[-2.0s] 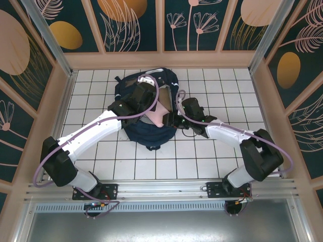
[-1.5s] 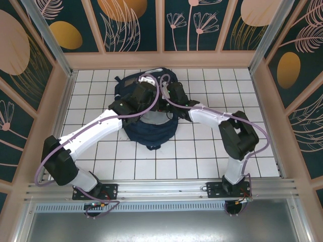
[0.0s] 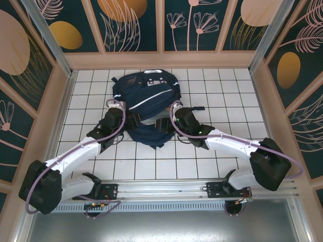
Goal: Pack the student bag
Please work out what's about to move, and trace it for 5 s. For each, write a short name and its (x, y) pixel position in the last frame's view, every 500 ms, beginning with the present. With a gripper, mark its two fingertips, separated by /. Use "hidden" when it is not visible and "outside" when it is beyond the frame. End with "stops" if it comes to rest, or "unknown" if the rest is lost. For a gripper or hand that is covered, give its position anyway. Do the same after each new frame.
robot's left gripper: (128, 118)/(137, 116) (133, 122)/(140, 120) (144, 129)/(149, 129) (130, 122)/(135, 121) (128, 121)/(133, 119) (129, 121)/(135, 119) (136, 125)/(141, 121) (141, 121)/(142, 121) (126, 119)/(126, 119) (115, 119)/(120, 115) (145, 126)/(149, 122)
robot's right gripper: (157, 122)/(167, 121) (157, 122)/(167, 121) (158, 123)/(168, 122) (152, 127)/(160, 125) (147, 131)/(153, 129) (144, 128)/(147, 127) (146, 128)/(146, 127) (147, 128)/(148, 128) (162, 122)/(162, 122) (166, 122)/(166, 122) (166, 122)/(166, 122)

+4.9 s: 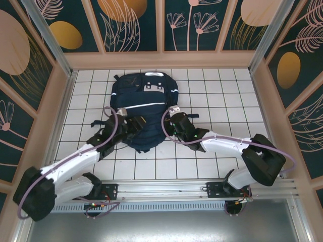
navy blue backpack: (144, 109) (144, 109) (144, 109) (144, 109) (142, 109) (138, 110) (138, 110) (138, 110) (139, 110) (144, 107) (148, 103)
robot's left gripper: (140, 125)/(144, 121) (152, 125)/(157, 119) (152, 128)/(156, 122) (149, 125)/(152, 118) (143, 121)/(143, 121) (134, 127)/(134, 126) (134, 127)/(135, 127) (134, 127)/(135, 127) (135, 126)/(135, 126) (141, 122)/(141, 121) (156, 117)/(163, 109)
robot's right gripper: (165, 122)/(165, 122) (166, 123)/(166, 123) (163, 122)/(163, 122) (159, 126)/(159, 126) (163, 122)/(163, 122) (181, 111)/(181, 111) (153, 126)/(159, 123) (155, 125)/(156, 125) (163, 113)/(164, 113) (167, 105)/(167, 105) (179, 95)/(188, 94)

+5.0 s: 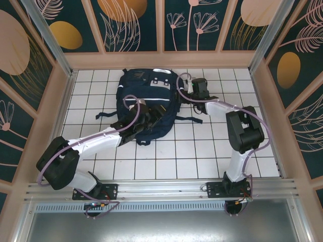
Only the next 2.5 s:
robot's left gripper: (156, 117)/(162, 110) (121, 108)/(135, 98) (75, 112)/(90, 100) (73, 107)/(89, 98) (80, 114)/(98, 108) (82, 115)/(100, 109)
robot's right gripper: (178, 95)/(188, 94) (197, 90)/(215, 91) (221, 102)/(239, 106) (223, 107)/(240, 112) stops

